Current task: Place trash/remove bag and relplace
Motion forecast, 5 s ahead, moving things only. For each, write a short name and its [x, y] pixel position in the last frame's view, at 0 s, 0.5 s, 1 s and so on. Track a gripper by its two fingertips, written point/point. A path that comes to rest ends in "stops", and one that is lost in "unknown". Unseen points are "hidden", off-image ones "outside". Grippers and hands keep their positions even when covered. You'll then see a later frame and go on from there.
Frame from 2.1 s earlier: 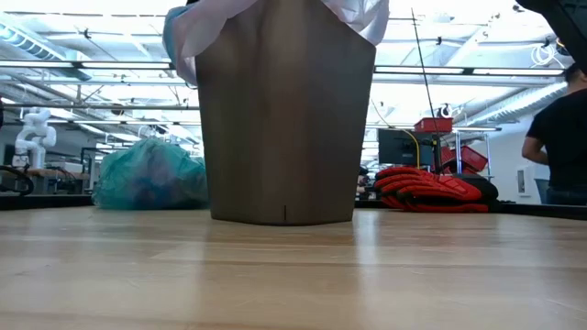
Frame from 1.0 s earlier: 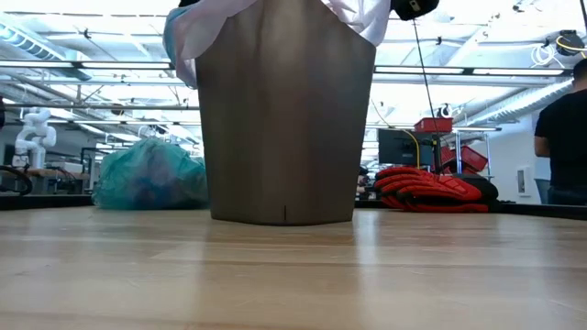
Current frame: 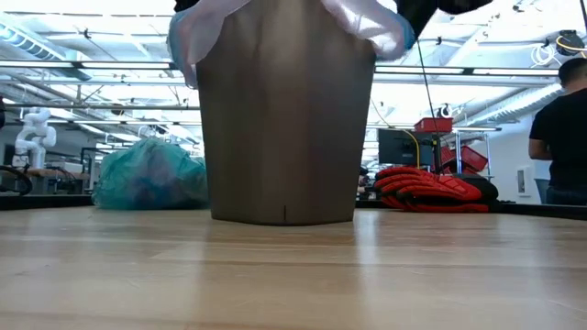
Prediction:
robot's left gripper: [243, 58]/[243, 58] [243, 58]/[243, 58] [242, 59]/[242, 59] [243, 59]/[243, 59] [242, 49]/[242, 49] [241, 47]/[241, 47] [241, 47]/[241, 47] [240, 47]/[240, 47] [238, 45]/[238, 45] [230, 4]/[230, 4] outside
robot's right gripper: [405, 47]/[405, 47] [387, 104]/[387, 104] [396, 104]/[396, 104] [410, 22]/[423, 37] [341, 31]/[344, 42] [308, 78]/[308, 78] [304, 66]/[304, 66] [297, 86]/[297, 86] [319, 118]/[319, 118] outside outside

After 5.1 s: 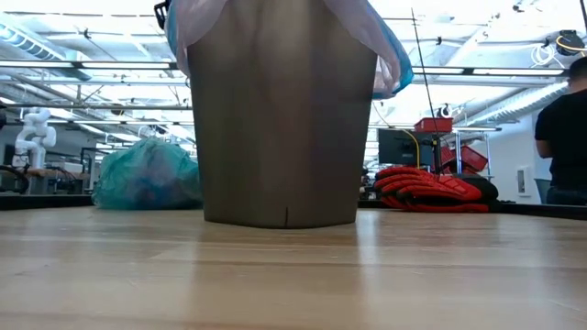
dark grey trash bin: [282, 98] [282, 98] [288, 97] [303, 96] [319, 94] [325, 93] stops
white trash bag with blue drawstring: [287, 29] [287, 29] [294, 27] [310, 21] [326, 16] [333, 14] [332, 14] [331, 13] stops
robot's left gripper: outside outside [233, 9]/[233, 9] [233, 10]/[233, 10] [234, 13]/[234, 13] [234, 12]/[234, 12] outside outside [256, 14]/[256, 14] [237, 14]/[237, 14] [219, 43]/[219, 43]
robot's right gripper: outside outside outside [309, 4]/[309, 4] outside outside outside outside outside outside outside

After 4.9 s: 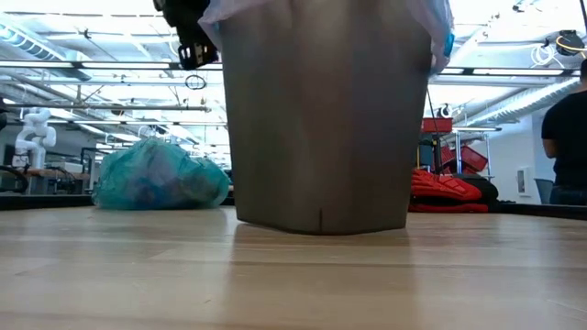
robot's left gripper: [222, 45]/[222, 45] [214, 64]/[214, 64] [205, 22]/[205, 22] [224, 20]/[224, 20] [220, 47]/[220, 47] [218, 72]/[218, 72] [217, 72]/[217, 72] [214, 68]/[214, 68] [214, 70]/[214, 70] [211, 75]/[211, 75] [214, 46]/[214, 46]

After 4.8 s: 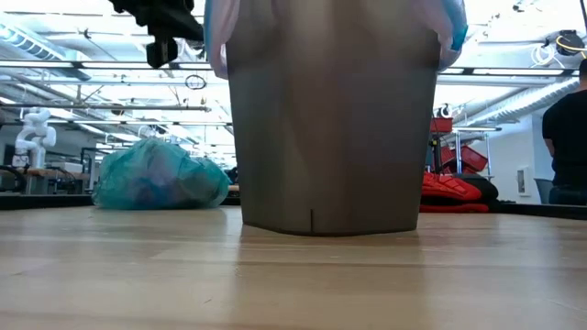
robot's left gripper: [206, 42]/[206, 42] [224, 47]/[224, 47] [232, 30]/[232, 30] [224, 14]/[224, 14] [218, 10]/[218, 10] stops
robot's right gripper: outside outside outside [317, 4]/[317, 4] [308, 65]/[308, 65] [317, 46]/[317, 46] [331, 81]/[331, 81] [330, 26]/[330, 26] [326, 56]/[326, 56] outside [327, 54]/[327, 54]

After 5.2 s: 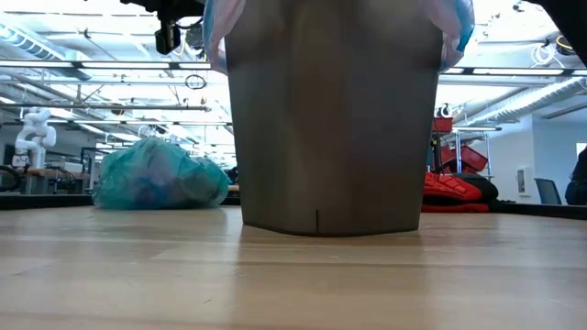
dark grey trash bin: [333, 93] [332, 93] [330, 93] [327, 93] [318, 93] [313, 93] [312, 93] [311, 93] [306, 93] stops
white trash bag with blue drawstring: [337, 20] [335, 21] [333, 22] [330, 23] [320, 23] [314, 24] [315, 24] [315, 24] [311, 25] stops
robot's left gripper: [216, 11]/[216, 11] [215, 11]/[215, 11] [215, 11]/[215, 11] [215, 12]/[215, 12] [215, 12]/[215, 12] [212, 47]/[212, 47] [223, 49]/[223, 45] [238, 74]/[239, 59] [247, 90]/[248, 90] stops
robot's right gripper: [321, 66]/[321, 66] [301, 81]/[301, 81] [311, 87]/[311, 87] [306, 116]/[306, 116] [294, 126]/[294, 126] [293, 124]/[293, 124] [293, 123]/[293, 123] [292, 122]/[292, 122] [277, 120]/[277, 120] [282, 96]/[282, 96] [290, 40]/[290, 40]

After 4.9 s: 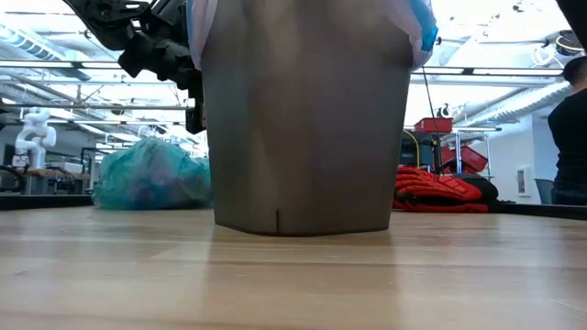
robot's left gripper: [248, 91]/[248, 91] [248, 91]/[248, 91] [248, 92]/[248, 92] [248, 91]/[248, 91] [248, 92]/[248, 92] [248, 92]/[248, 92] [248, 92]/[248, 92] [248, 92]/[248, 92] [247, 93]/[247, 93] [248, 95]/[248, 95] [242, 107]/[242, 107]
robot's right gripper: [290, 53]/[290, 53] [263, 68]/[263, 68] [266, 90]/[266, 90] [328, 26]/[328, 26] [312, 85]/[312, 85] [293, 68]/[293, 68] [282, 85]/[282, 85] [285, 100]/[285, 100] [288, 119]/[288, 119] [283, 64]/[283, 64] [282, 106]/[282, 106]

